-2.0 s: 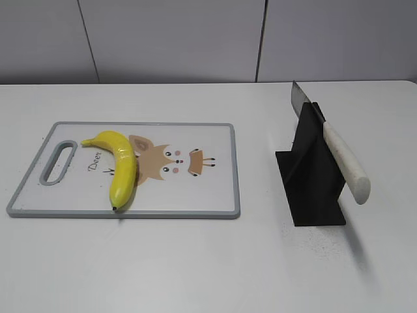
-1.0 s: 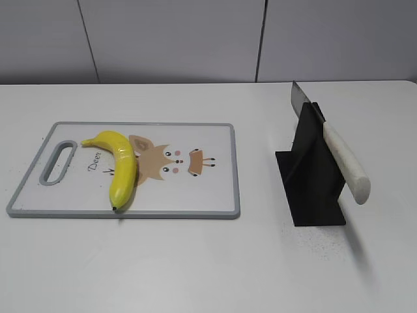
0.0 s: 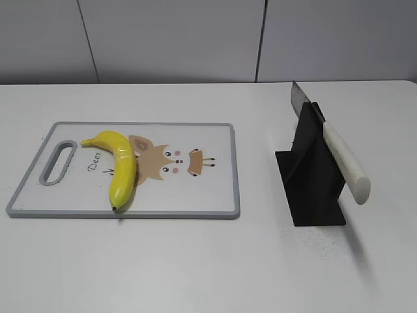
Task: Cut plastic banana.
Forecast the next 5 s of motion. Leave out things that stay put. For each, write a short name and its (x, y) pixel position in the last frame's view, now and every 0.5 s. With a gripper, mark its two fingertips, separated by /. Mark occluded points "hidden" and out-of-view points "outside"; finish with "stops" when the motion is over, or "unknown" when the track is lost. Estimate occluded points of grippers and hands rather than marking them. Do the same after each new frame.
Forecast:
knife with white handle: (329, 138) (329, 138) (329, 138) (329, 138) (329, 138) (329, 138) (329, 138) (330, 138) (330, 137) (332, 136) (336, 129)
robot's right gripper: outside outside outside (332, 84)/(364, 88) (332, 115)/(367, 113) (336, 166)/(369, 164) (332, 180)/(364, 178) (335, 185)/(350, 185) (335, 182)/(350, 182) (341, 178)/(356, 177) (349, 165)/(364, 164)

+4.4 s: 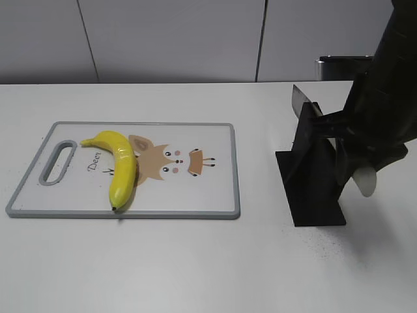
knife with white handle: (331, 137) (335, 130) (340, 113) (349, 83) (341, 60) (321, 66) (277, 44) (220, 52) (171, 63) (148, 72) (146, 75)
robot's left gripper: outside outside outside outside outside outside outside outside outside/(10, 33) (69, 39)/(64, 82) (86, 59)/(81, 95)
robot's right gripper: (341, 178)/(356, 178) (347, 170)/(362, 169) (349, 145)/(364, 144) (363, 113)/(379, 111) (361, 90)/(376, 86) (352, 94)/(365, 88) (313, 67)/(323, 61) (293, 78)/(296, 69) (249, 75)/(247, 65) (232, 87)/(230, 78) (224, 95)/(223, 87)

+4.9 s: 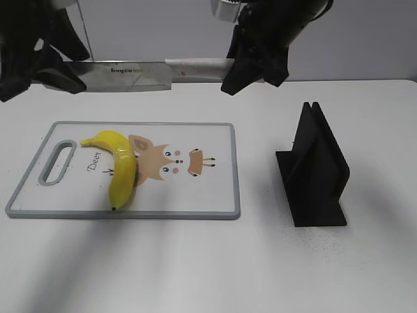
knife with white handle: (146, 74) (145, 80) (145, 86) (148, 91) (151, 100) (153, 120) (155, 133) (158, 142) (159, 143) stops
robot's left gripper: (83, 55)/(79, 92) (91, 78)/(87, 103) (91, 83)/(89, 97) (91, 92)/(90, 93) (101, 111)/(101, 111) (108, 128)/(108, 128) (112, 140)/(112, 140) (118, 157)/(118, 157) (119, 162)/(119, 162) stops
robot's right gripper: (227, 91)/(225, 82) (220, 104)/(219, 96) (218, 102)/(218, 94) (219, 103)/(218, 95) (222, 113)/(221, 105) (220, 130)/(221, 122) (219, 139)/(221, 131) (222, 156)/(223, 148) (221, 155)/(222, 147) (221, 157)/(222, 148) (220, 162)/(222, 153)

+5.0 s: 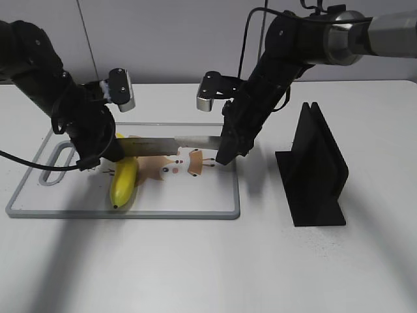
knife with white handle: (160, 145) (155, 135) (153, 123) (148, 99) (145, 76) (149, 67) (164, 59) (181, 31) (205, 7) hidden hidden
robot's left gripper: (119, 165)/(119, 165) (116, 158)/(116, 158) (107, 139)/(107, 140) (99, 123)/(99, 123) (94, 84)/(96, 115) (92, 55)/(99, 93) outside/(84, 44) outside outside outside outside
robot's right gripper: (220, 162)/(222, 153) (217, 145)/(218, 136) (214, 128)/(214, 119) (216, 104)/(216, 95) (214, 88)/(215, 79) (216, 83)/(217, 76) (223, 70)/(225, 62) (237, 45)/(240, 38) (258, 18)/(266, 12) outside outside

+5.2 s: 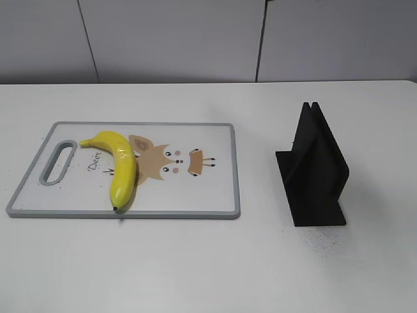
knife with white handle: hidden (254, 0) (284, 53) (309, 80) (329, 101) (332, 104) (335, 108) (337, 111) (330, 110) (345, 88) (346, 92)
robot's right gripper: outside (288, 5)/(300, 3) (314, 80)/(326, 77) (337, 132)/(351, 130) (360, 138)/(376, 138) (362, 132)/(378, 133) (354, 132)/(369, 133) (343, 147)/(358, 147) (334, 152)/(348, 153) (350, 126)/(365, 126) (348, 159)/(362, 159)

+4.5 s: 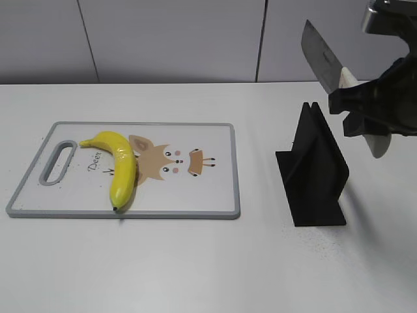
knife with white handle: (345, 87) (346, 92) (346, 96) (340, 112) (333, 123) (327, 133) stops
robot's right gripper: (350, 126)/(365, 126) (348, 159)/(363, 159) (351, 137)/(366, 137) (346, 146)/(361, 146) (337, 161)/(351, 161) (330, 170)/(364, 169) (338, 138)/(389, 138) (404, 111)/outside outside outside outside

